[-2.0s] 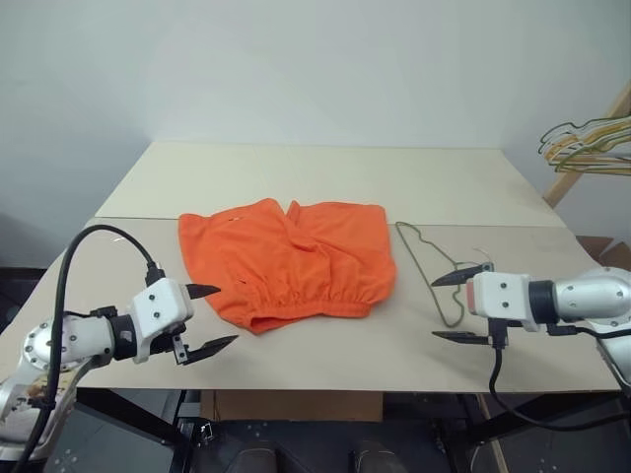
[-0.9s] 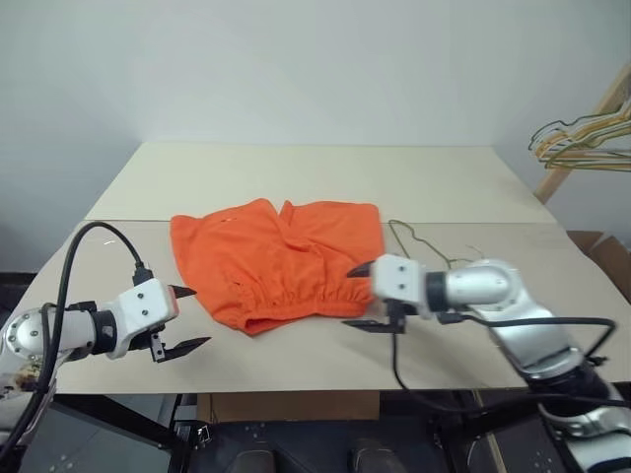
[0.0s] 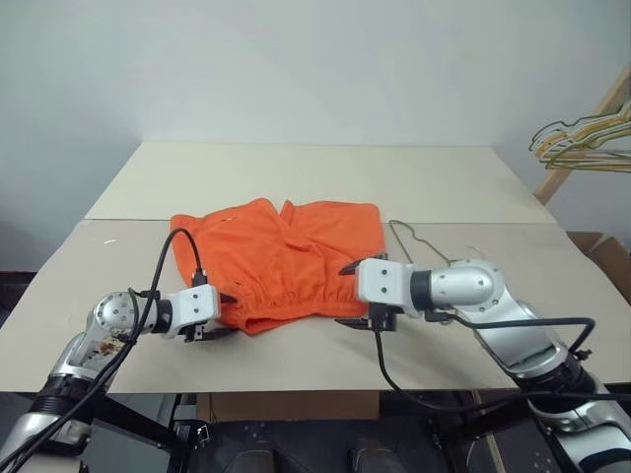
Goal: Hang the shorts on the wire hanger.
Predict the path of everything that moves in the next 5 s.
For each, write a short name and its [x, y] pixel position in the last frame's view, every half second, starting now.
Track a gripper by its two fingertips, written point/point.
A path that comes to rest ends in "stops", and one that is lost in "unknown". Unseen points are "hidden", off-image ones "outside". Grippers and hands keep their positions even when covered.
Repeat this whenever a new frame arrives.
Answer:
orange shorts: [281, 261] [288, 259] [301, 266] [305, 271] [305, 271] [308, 272] [323, 277] [326, 277] [313, 274] [299, 294] [304, 310]
green wire hanger: [430, 266] [427, 264] [422, 262] [423, 261] [423, 261] [426, 262] [427, 262] [430, 264] [417, 260] stops
left gripper: [238, 301]/[240, 329] [251, 311]/[252, 316] [310, 310]/[310, 329] [265, 304]/[263, 337] [242, 305]/[243, 338] [232, 305]/[235, 337] [207, 293]/[203, 320] [215, 308]/[215, 312] [202, 321]/[201, 325] [198, 374]/[197, 379] [205, 385]/[202, 396]
right gripper: [338, 273]/[334, 320] [379, 264]/[370, 310] [393, 274]/[385, 320] [354, 289]/[352, 337] [321, 308]/[327, 353] [328, 328]/[331, 337] [381, 327]/[384, 332] [378, 322]/[381, 327] [374, 315]/[376, 320] [377, 320]/[380, 325] [391, 335]/[397, 346]

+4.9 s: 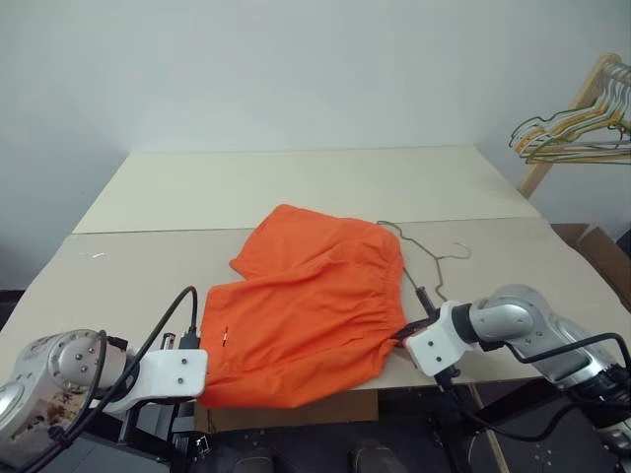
orange shorts: [305, 309] [304, 313] [301, 313] [293, 315] [286, 317] stops
green wire hanger: [420, 262] [421, 262] [417, 262] [410, 260] [403, 260] [404, 265] [426, 230] [366, 130] [309, 129] [316, 150] [320, 165]
left gripper: [207, 386]/[206, 391] [195, 380]/[187, 414] [243, 305]/[246, 354] [283, 261]/[294, 317] [287, 276]/[296, 332] [288, 281]/[295, 337] [289, 246]/[307, 295] [294, 162]/[317, 154] [298, 134]/[303, 132] [306, 157]/[310, 155] [309, 173]/[312, 173]
right gripper: [390, 337]/[393, 342] [394, 326]/[409, 362] [397, 302]/[407, 319] [395, 287]/[403, 293] [391, 292]/[399, 297] [400, 293]/[404, 298] [409, 266]/[412, 269] [379, 195]/[379, 200] [336, 208]/[335, 212] [337, 215]/[330, 225] [340, 225]/[327, 247]

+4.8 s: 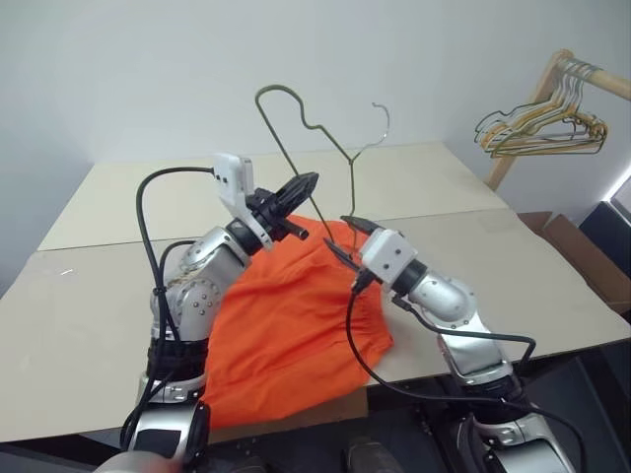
green wire hanger: [324, 166] [313, 163] [301, 161] [325, 176] [370, 202] [422, 244] [464, 319] [453, 338] [441, 329] [427, 305] [409, 285]
left gripper: [315, 174]/[318, 173] [299, 172]/[302, 172] [282, 169]/[285, 171] [282, 196]/[287, 208] [288, 245]/[296, 274] [294, 287]/[302, 331] [299, 298]/[299, 347] [300, 303]/[298, 353] [296, 304]/[296, 353] stops
right gripper: [340, 217]/[323, 237] [340, 238]/[331, 260] [340, 260]/[340, 283] [357, 277]/[358, 297] [389, 295]/[390, 305] [433, 326]/[434, 330] [484, 391]/[484, 395] [478, 407]/[478, 411] [466, 395]/[466, 399] [451, 365]/[451, 369] [430, 342]/[430, 345]

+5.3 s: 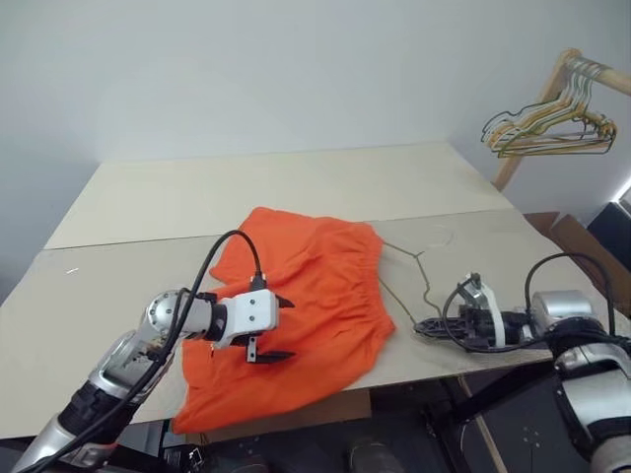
orange shorts: [287, 317] [286, 316] [293, 305] [293, 296] [286, 301] [279, 305] [276, 307] [269, 308] [258, 310] stops
green wire hanger: [397, 274] [385, 274] [382, 249] [369, 225] [345, 225] [322, 225] [309, 224] [300, 222] [283, 218] [279, 218] [277, 218]
left gripper: [295, 306]/[295, 354] [295, 308]/[294, 355] [290, 287]/[293, 334] [276, 235]/[282, 281] [274, 220]/[275, 258] [272, 204]/[267, 235] [263, 204]/[267, 221] [257, 210]/[260, 218] [239, 207]/[242, 215] [234, 208]/[238, 216] [233, 209]/[237, 217]
right gripper: [413, 326]/[413, 330] [405, 328]/[405, 332] [402, 308]/[402, 312] [396, 284]/[397, 288] [382, 276]/[383, 280] [369, 268]/[369, 272] [362, 264]/[362, 268] [379, 259]/[374, 269] [399, 256]/[383, 277] [338, 272]/[325, 285] [337, 275]/[336, 278]

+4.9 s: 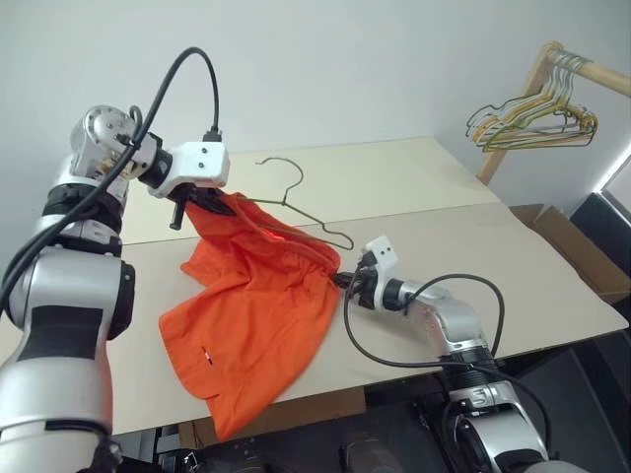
orange shorts: [252, 311] [269, 309] [293, 299] [307, 294] [312, 293] [312, 294] [314, 299] [314, 299] [335, 294] [385, 276] [466, 250]
green wire hanger: [277, 217] [275, 225] [281, 231] [292, 231] [299, 229] [304, 231] [310, 235] [313, 232] [340, 220] [423, 189] [554, 176]
left gripper: [234, 208]/[238, 216] [230, 214]/[234, 222] [236, 218]/[239, 225] [246, 222]/[248, 229] [252, 224]/[255, 231] [257, 225]/[260, 232] [263, 227]/[266, 235] [267, 221]/[270, 236] [249, 193]/[254, 231] [270, 182]/[283, 226] [297, 174]/[314, 220]
right gripper: [331, 276]/[330, 279] [361, 271]/[361, 274] [388, 242]/[388, 245] [373, 227]/[373, 231] [367, 234]/[367, 237] [366, 233]/[369, 255] [363, 233]/[357, 257] [361, 241]/[355, 254] [385, 239]/[381, 245] [448, 227]/[446, 232] [522, 206]/[520, 210]

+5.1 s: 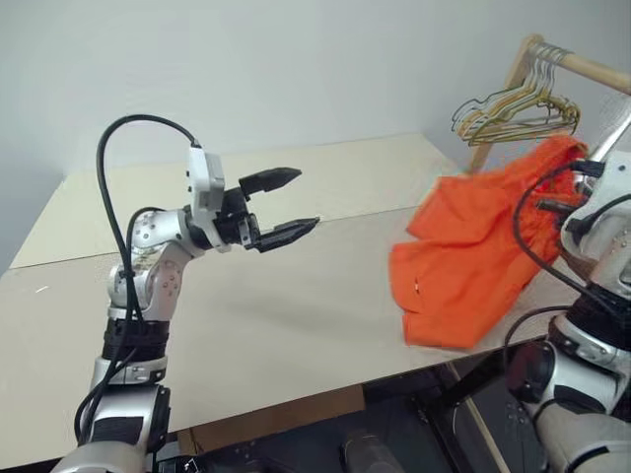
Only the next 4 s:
orange shorts: [483, 244] [521, 253] [557, 261] [555, 261] [548, 272] [547, 276] [550, 276] [579, 306] [603, 327]
left gripper: [302, 172]/[319, 219] [308, 180]/[327, 227] [313, 187]/[333, 233] [315, 192]/[334, 238] [317, 192]/[337, 239] [314, 194]/[335, 240] [303, 196]/[326, 241] [255, 231]/[281, 269] [246, 254]/[273, 290]
right gripper: [537, 201]/[535, 205] outside outside outside outside outside [601, 110]/[552, 110] [453, 184]/[411, 214] [402, 221]/[382, 256]

